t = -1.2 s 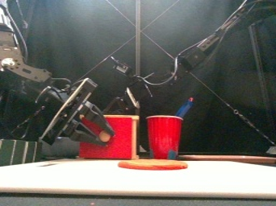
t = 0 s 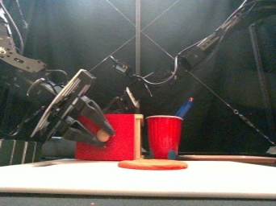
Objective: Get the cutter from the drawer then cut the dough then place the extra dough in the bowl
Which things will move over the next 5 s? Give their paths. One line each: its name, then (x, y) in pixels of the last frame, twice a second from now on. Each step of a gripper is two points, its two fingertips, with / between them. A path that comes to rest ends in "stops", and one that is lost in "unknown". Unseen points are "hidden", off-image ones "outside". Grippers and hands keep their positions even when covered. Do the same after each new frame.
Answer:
robot's left gripper: (90, 139)/(104, 122) (82, 144)/(101, 120) (68, 123)/(83, 97) (78, 86)/(81, 65) (82, 86)/(85, 74) (82, 72)/(82, 61) (79, 71)/(79, 59) (79, 71)/(79, 59) (78, 71)/(78, 59) stops
robot's right gripper: (103, 114)/(103, 113) (103, 114)/(103, 114) (103, 114)/(103, 114) (104, 104)/(104, 104) (115, 99)/(115, 99) (114, 105)/(117, 109) (111, 108)/(115, 111) (112, 115)/(115, 117) (110, 113)/(113, 114) (107, 114)/(110, 115) (107, 117)/(110, 117)

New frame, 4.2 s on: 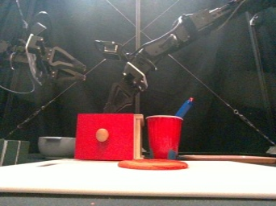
red wooden drawer: (106, 136) (106, 136) (107, 136) (111, 136) (119, 134) (126, 132) (127, 129) stops
round metal cutter: hidden hidden hidden hidden hidden (117, 83) (138, 81) (189, 77) (194, 100) (199, 123) (202, 136)
robot's left gripper: (78, 72)/(77, 60) (77, 73)/(77, 61) (77, 73)/(77, 61) (76, 76)/(76, 64) (76, 77)/(77, 66) (75, 78)/(77, 67) (75, 79)/(77, 68) (80, 76)/(82, 65) (92, 77)/(95, 67) (100, 81)/(104, 72) (101, 80)/(104, 70)
robot's right gripper: (107, 109)/(110, 110) (106, 115)/(109, 116) (109, 119)/(111, 119) (108, 111)/(109, 111) (113, 84)/(113, 85) (115, 80)/(116, 81) (129, 74)/(128, 75) (183, 71)/(176, 69) (194, 90)/(190, 87) (194, 105)/(191, 99) (197, 118)/(193, 104)

